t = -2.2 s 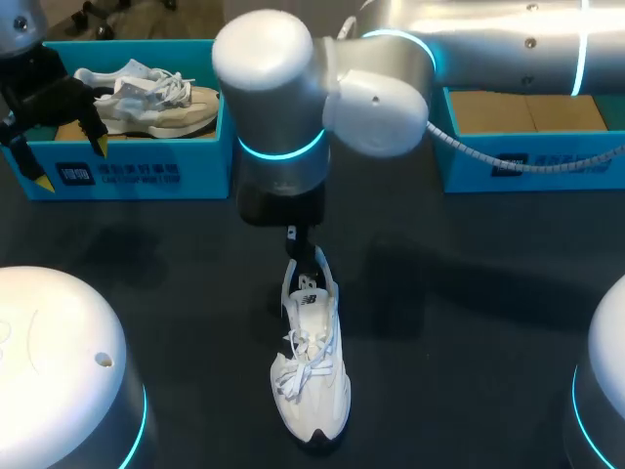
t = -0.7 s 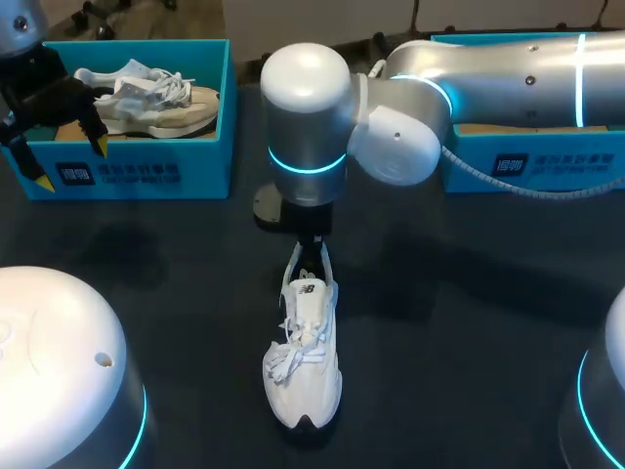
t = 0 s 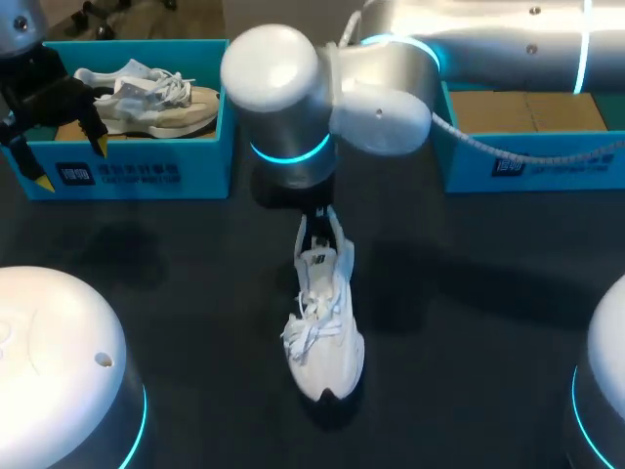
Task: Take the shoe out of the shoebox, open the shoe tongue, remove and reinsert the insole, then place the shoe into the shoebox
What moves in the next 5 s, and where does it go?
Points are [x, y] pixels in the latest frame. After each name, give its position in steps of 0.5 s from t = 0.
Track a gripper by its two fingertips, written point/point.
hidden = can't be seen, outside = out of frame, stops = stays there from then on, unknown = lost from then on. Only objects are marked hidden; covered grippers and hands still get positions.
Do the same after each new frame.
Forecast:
white sneaker: [324, 309] [340, 272] [369, 227] [439, 149] [454, 146] [501, 84] [527, 57] [558, 53] [564, 53] [545, 56] [538, 55]
robot's right gripper: [325, 222]/[325, 215] [343, 188]/[343, 181] [373, 142]/[373, 136] [427, 69]/[426, 62] [437, 65]/[437, 58] [485, 12]/[485, 5] [513, 3]/outside [561, 16]/[562, 12] [602, 23]/[605, 19] [606, 40]/[612, 38] [612, 43]/[619, 42]

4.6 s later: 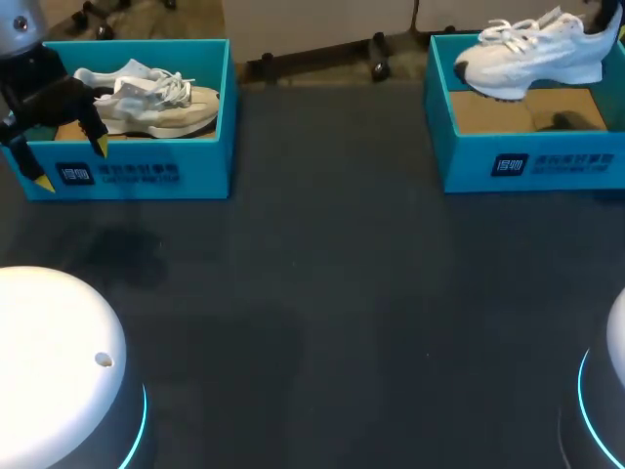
white sneaker: [540, 57] [537, 55] [542, 65] [543, 74] [544, 81] [545, 99] [543, 115] [541, 122] [539, 130] stops
robot's right gripper: [607, 42]/[614, 40] [612, 45]/[619, 44] [620, 55]/outside outside [623, 76]/outside outside [620, 116]/outside [616, 130]/[623, 129] [612, 138]/[618, 138] [610, 143]/[617, 142] [605, 143]/[622, 142]

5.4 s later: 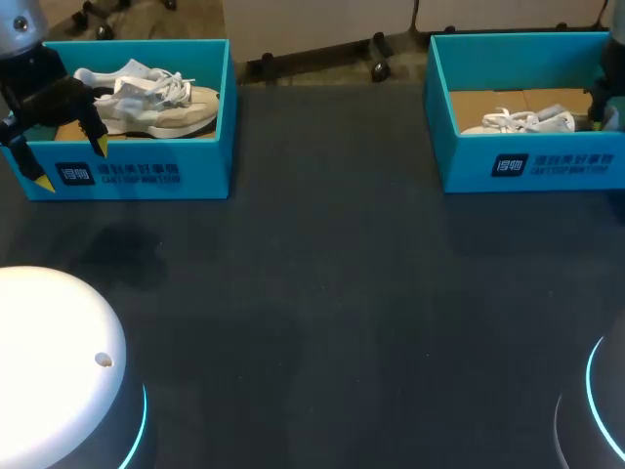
robot's left gripper: [99, 157]/[53, 189] [99, 157]/[53, 189] [99, 157]/[53, 189] [99, 157]/[53, 189] [87, 149]/[44, 181] [50, 115]/outside [32, 87]/outside [32, 74]/outside [48, 66]/outside [69, 64]/[23, 61] [84, 72]/[40, 66]
robot's right gripper: [599, 131]/outside [592, 107]/outside [598, 87]/outside [606, 87]/outside stops

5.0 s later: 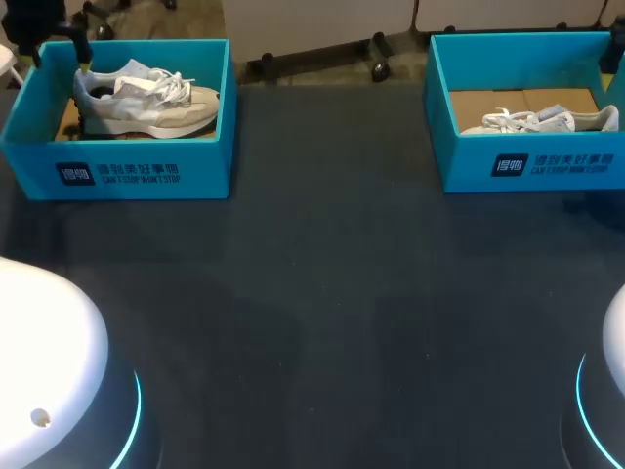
beige and white sneaker: [146, 102] [146, 102] [146, 102] [146, 102] [146, 102] [146, 102] [146, 102] [145, 100] [132, 70] [122, 48] [124, 61]
robot's left gripper: [84, 72]/[40, 66] [96, 81]/[54, 75] [102, 88]/[63, 83] [107, 95]/[69, 91] [111, 106]/[72, 102] [105, 106]/[71, 104] [94, 106]/[78, 105] [85, 103]/[77, 102] [65, 78]/[57, 77] [48, 43]/[39, 42] [26, 25]/[16, 23]

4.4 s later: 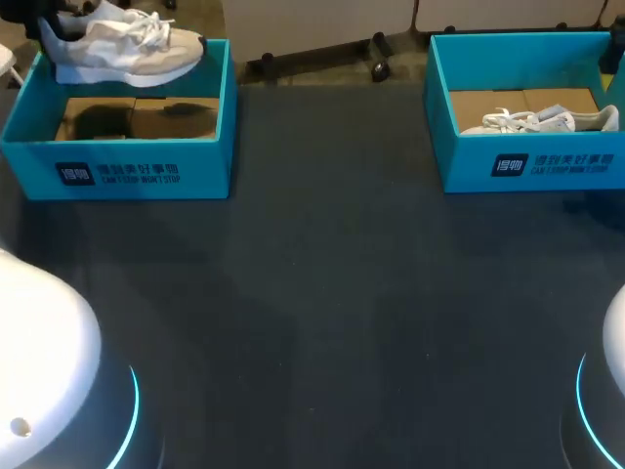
beige and white sneaker: [122, 46] [124, 59] [126, 71] [132, 108] [146, 168] [189, 228] [238, 262] [282, 289] [310, 303] [338, 316] [351, 323]
robot's left gripper: [53, 50]/[44, 48] [32, 27]/[22, 25] [33, 53]/[22, 51] [41, 115]/[29, 112] [43, 141]/[31, 138] [98, 205]/[87, 200] [146, 239]/[135, 236] [191, 260]/[181, 256] [226, 272]/[216, 268] [255, 293]/[245, 290] [267, 303]/[257, 300]

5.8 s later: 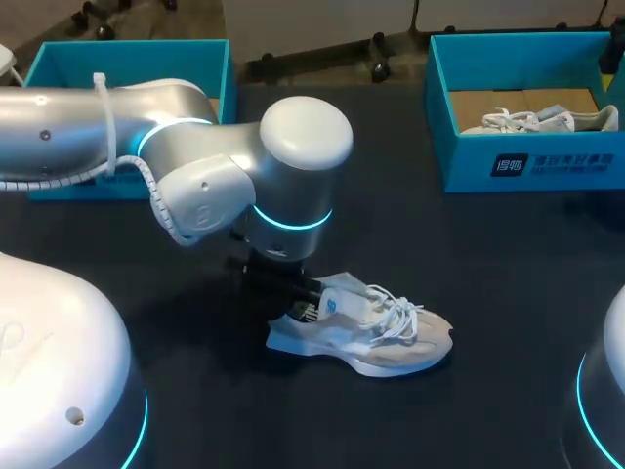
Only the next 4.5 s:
robot's left gripper: [269, 310]/[257, 306] [293, 300]/[243, 290] [282, 273]/[224, 273] [251, 257]/[190, 268] [214, 242]/[153, 261] [213, 230]/[157, 256] [208, 234]/[167, 270] [202, 238]/[181, 276] [208, 259]/[193, 297] [211, 271]/[194, 309]

